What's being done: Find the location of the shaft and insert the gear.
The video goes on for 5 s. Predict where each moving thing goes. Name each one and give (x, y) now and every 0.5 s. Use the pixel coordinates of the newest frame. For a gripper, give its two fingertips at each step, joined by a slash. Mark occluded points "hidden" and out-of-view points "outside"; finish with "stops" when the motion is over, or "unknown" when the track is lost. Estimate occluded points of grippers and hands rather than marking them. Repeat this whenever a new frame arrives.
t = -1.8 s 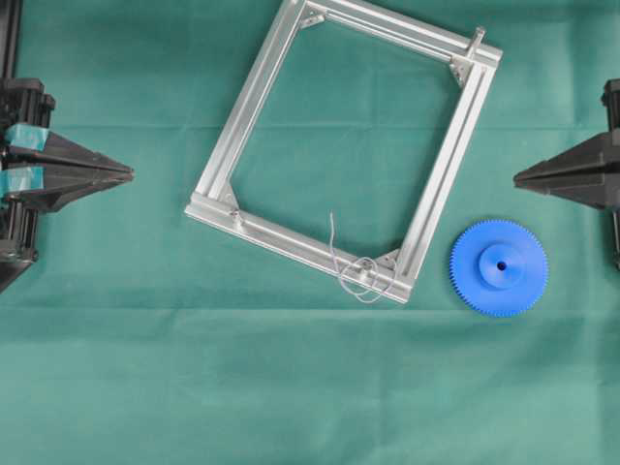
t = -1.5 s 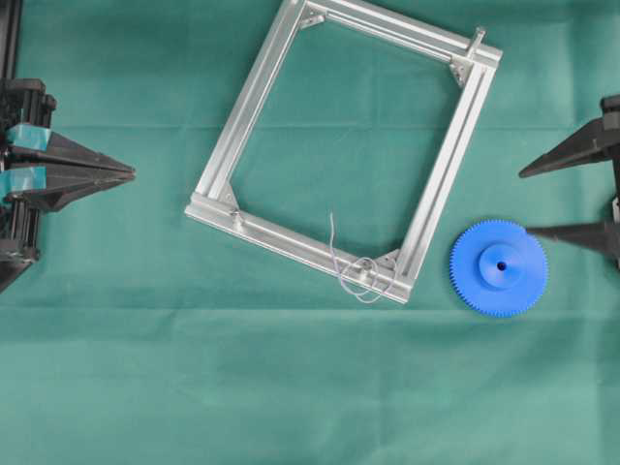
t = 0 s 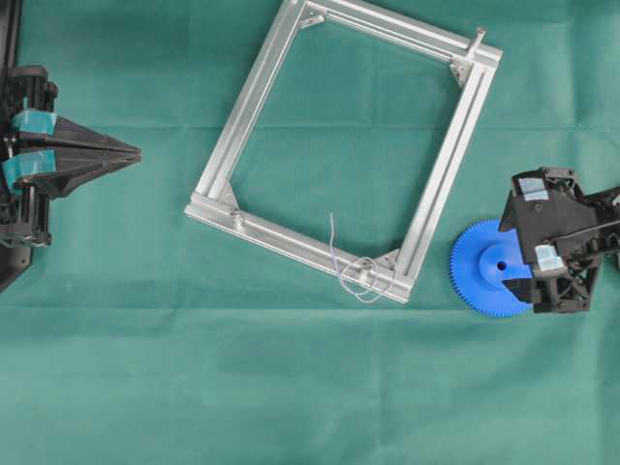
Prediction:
blue plastic gear: (498, 267) (498, 267) (498, 268) (497, 268) (498, 268) (504, 266) (503, 258) (467, 260) (411, 260) (391, 255) (387, 255)
robot's left gripper: (117, 159)/(117, 159) (117, 159)/(117, 159) (117, 159)/(117, 160) (117, 159)/(117, 159) (117, 159)/(117, 159) (117, 159)/(117, 159) (117, 159)/(117, 160) (134, 163)/(134, 164) stops
robot's right gripper: (497, 294)/(499, 230) (495, 304)/(500, 243) (490, 305)/(496, 245) (495, 298)/(500, 251) (494, 297)/(499, 252) (496, 296)/(501, 247) (495, 285)/(504, 236) (459, 287)/(471, 237) (394, 289)/(408, 239) (373, 281)/(389, 232) (372, 284)/(388, 236)

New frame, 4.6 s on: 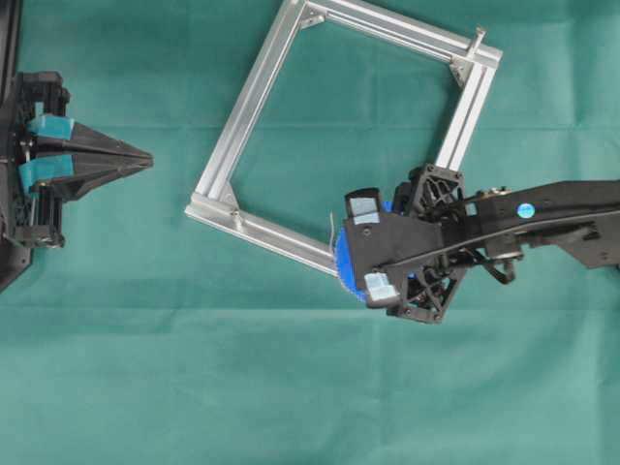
blue plastic gear: (388, 254) (387, 255) (374, 256) (362, 257) (357, 259) (364, 263) (372, 267) (368, 269) (370, 266) (377, 262) (376, 261)
robot's right gripper: (372, 282)/(388, 233) (372, 285)/(388, 236) (362, 304)/(376, 254) (346, 312)/(357, 260) (342, 274)/(355, 223) (371, 264)/(386, 215) (364, 289)/(378, 239) (349, 300)/(361, 250) (358, 289)/(370, 238) (372, 281)/(385, 231) (364, 281)/(377, 232)

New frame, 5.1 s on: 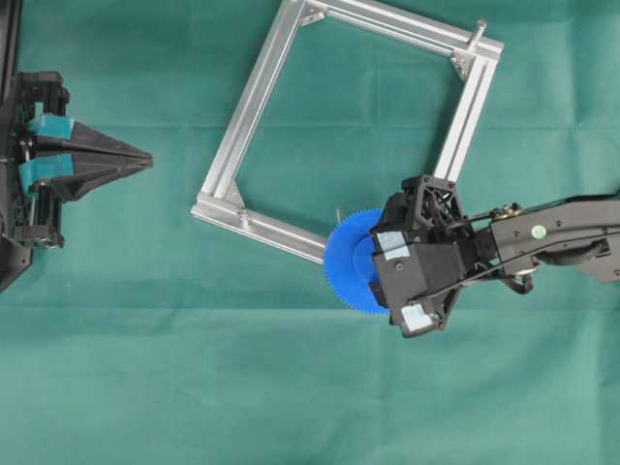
robot's right gripper: (362, 282)/(374, 233) (362, 281)/(375, 232) (361, 280)/(374, 230) (360, 282)/(373, 233) (357, 285)/(370, 237) (359, 285)/(372, 237) (358, 289)/(374, 229) (361, 281)/(378, 219) (381, 271)/(399, 205) (396, 268)/(413, 201) (416, 272)/(427, 205)

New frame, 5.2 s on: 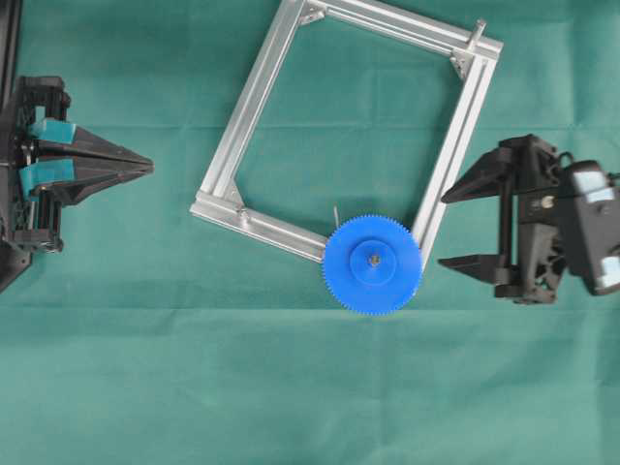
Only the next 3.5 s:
robot's right gripper: (433, 270)/(444, 202) (458, 265)/(465, 198) (460, 264)/(467, 196) (463, 263)/(470, 195) stops

